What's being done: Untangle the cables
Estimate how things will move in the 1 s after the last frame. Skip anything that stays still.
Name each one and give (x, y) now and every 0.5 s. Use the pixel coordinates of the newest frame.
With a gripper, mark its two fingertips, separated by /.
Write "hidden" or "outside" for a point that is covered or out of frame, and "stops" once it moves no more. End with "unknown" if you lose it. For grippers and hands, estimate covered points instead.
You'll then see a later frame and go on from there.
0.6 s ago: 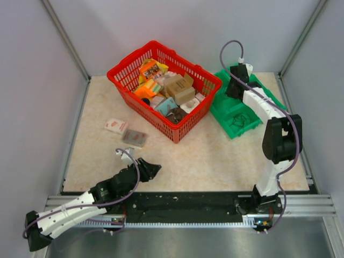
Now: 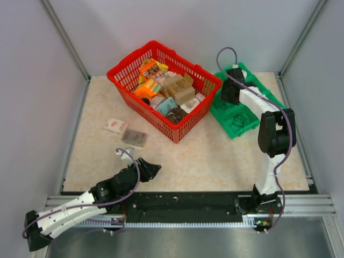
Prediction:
robot's right gripper: (222, 100)/(231, 103) (227, 94)/(237, 98) (225, 144)/(235, 145)

